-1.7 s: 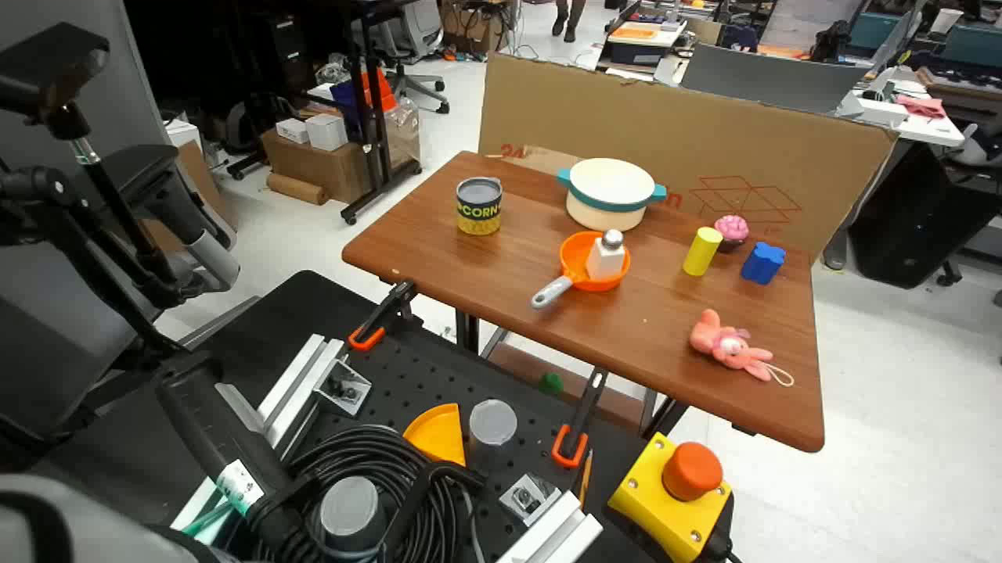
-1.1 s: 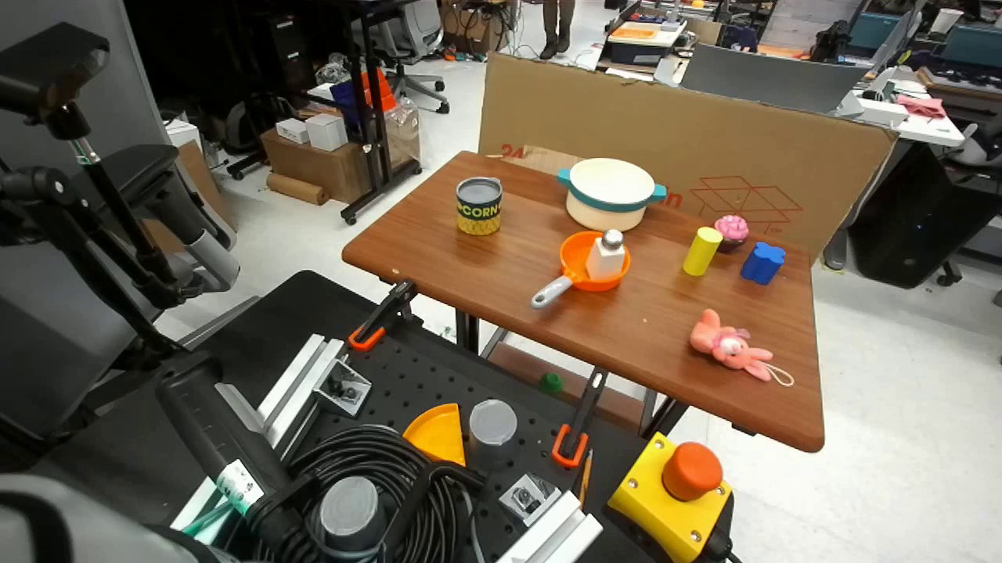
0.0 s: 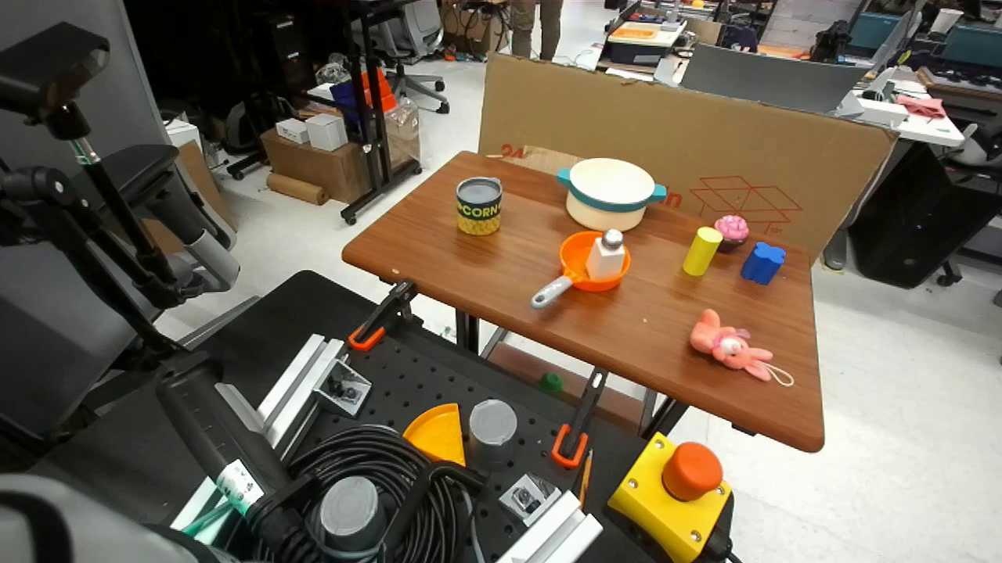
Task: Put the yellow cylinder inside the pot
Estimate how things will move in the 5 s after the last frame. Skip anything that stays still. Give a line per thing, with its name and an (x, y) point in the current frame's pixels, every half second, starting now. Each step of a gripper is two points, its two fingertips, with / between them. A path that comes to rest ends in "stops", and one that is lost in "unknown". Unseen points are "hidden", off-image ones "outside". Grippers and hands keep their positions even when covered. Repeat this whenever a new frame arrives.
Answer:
gripper: (618, 4)/outside (618, 4)/outside (618, 4)/outside (618, 4)/outside (618, 4)/outside (618, 4)/outside (619, 3)/outside (619, 3)/outside (619, 10)/outside (623, 26)/(507, 8) (668, 19)/outside

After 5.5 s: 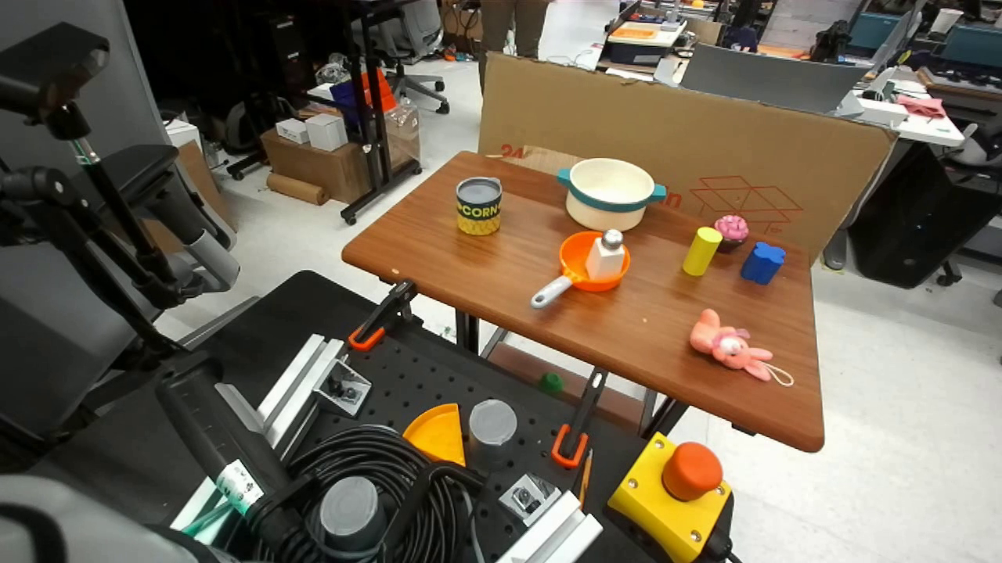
gripper: (742, 27)/(630, 0) (781, 33)/(660, 7) (816, 27)/(695, 7) (874, 21)/(747, 2) (888, 18)/outside (889, 55)/(785, 33) (866, 126)/(777, 101) (837, 181)/(753, 155) (819, 170)/(740, 143) (801, 184)/(732, 152) (790, 224)/(724, 190)

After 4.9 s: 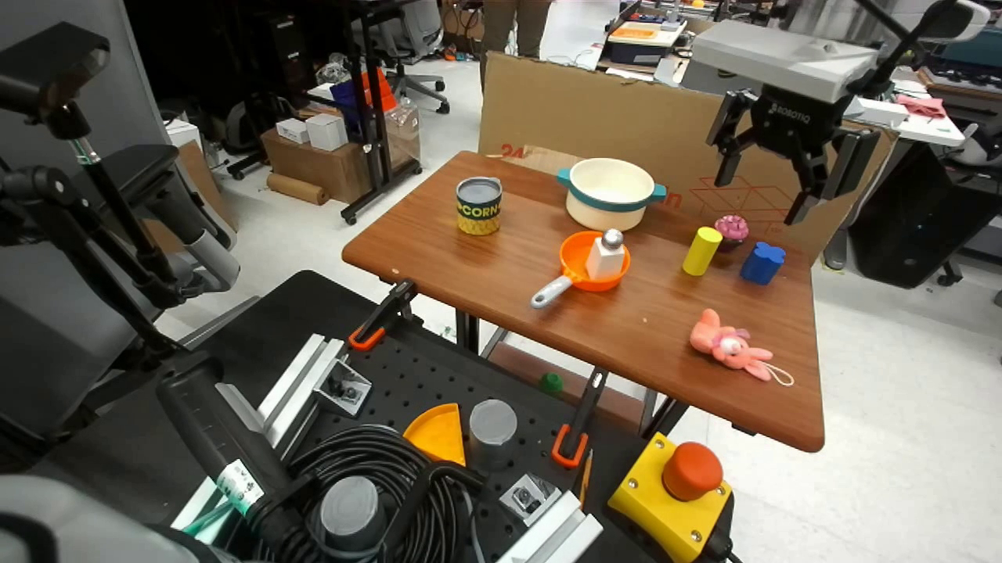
gripper: (791, 222)/(725, 188) (775, 216)/(721, 177) (752, 222)/(705, 180) (744, 239)/(698, 197) (747, 253)/(700, 210) (752, 270)/(704, 228) (753, 282)/(706, 239) (757, 250)/(710, 209) (760, 234)/(715, 192) (751, 223)/(714, 179) (731, 250)/(695, 206)

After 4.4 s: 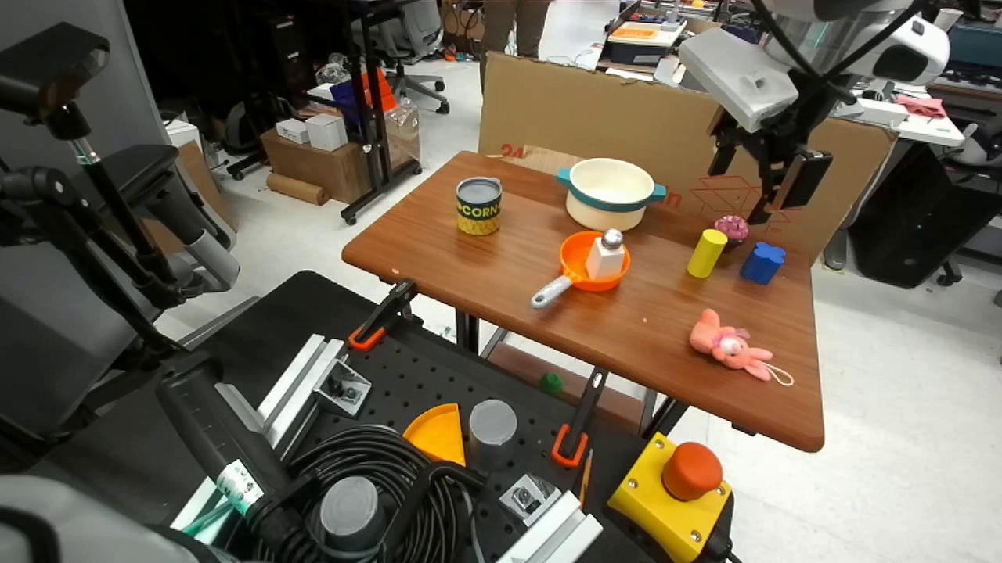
gripper: (754, 222)/(716, 178) (734, 245)/(698, 201) (726, 265)/(688, 221) (739, 267)/(698, 224) (747, 257)/(706, 215) (747, 262)/(705, 220) (749, 276)/(707, 234) (752, 275)/(710, 233) (757, 263)/(717, 220) (754, 264)/(715, 222) (742, 267)/(704, 225)

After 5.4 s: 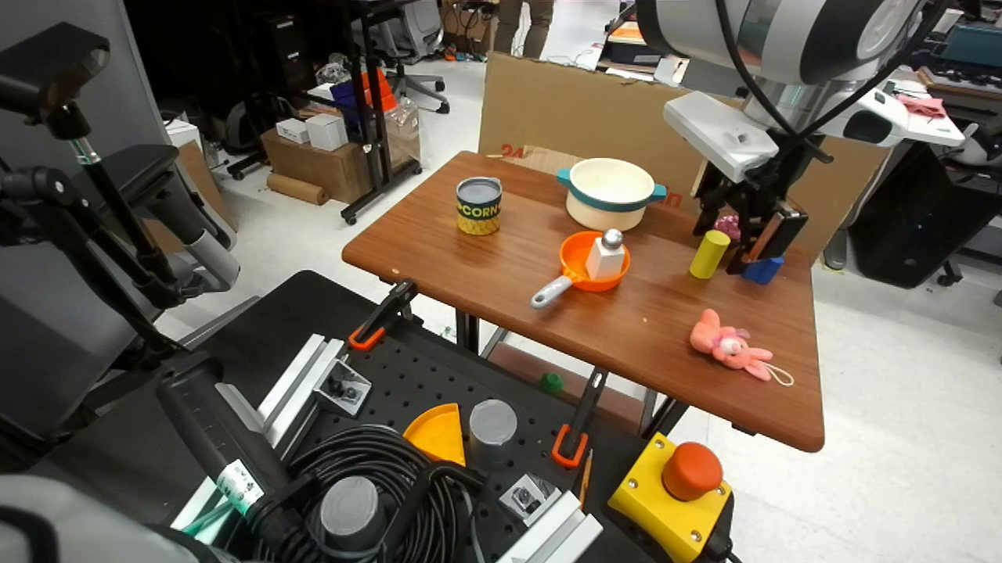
yellow cylinder: (709, 255) (714, 261) (712, 251) (712, 228) (707, 191) (691, 162) (669, 141) (663, 130) (676, 130) (663, 125) (642, 121)
gripper: (733, 272)/(701, 236) (719, 271)/(705, 255) (717, 267)/(703, 252) (717, 237)/(701, 223) (717, 199)/(698, 187) (711, 163)/(688, 152) (674, 135)/(650, 125) (674, 140)/(651, 129) (686, 135)/(664, 124) (676, 134)/(656, 125) (646, 123)/(624, 116)

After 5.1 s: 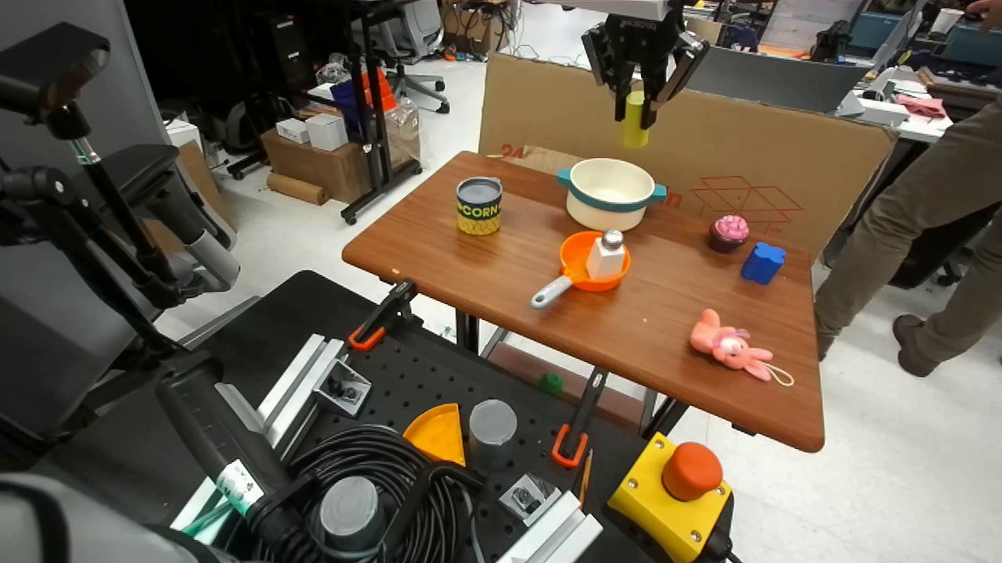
yellow cylinder: (637, 120) (659, 122) (649, 126) (621, 124) (639, 149) (647, 157) (637, 137) (638, 135) (641, 137) (648, 153) (643, 164)
gripper: (648, 125)/(625, 118) (670, 128)/(647, 121) (658, 131)/(636, 124) (630, 129)/(608, 121) (649, 161)/(626, 152) (662, 167)/(639, 158) (646, 145)/(625, 134) (648, 130)/(627, 119) (650, 146)/(629, 138) (659, 159)/(637, 152) (655, 171)/(632, 164)

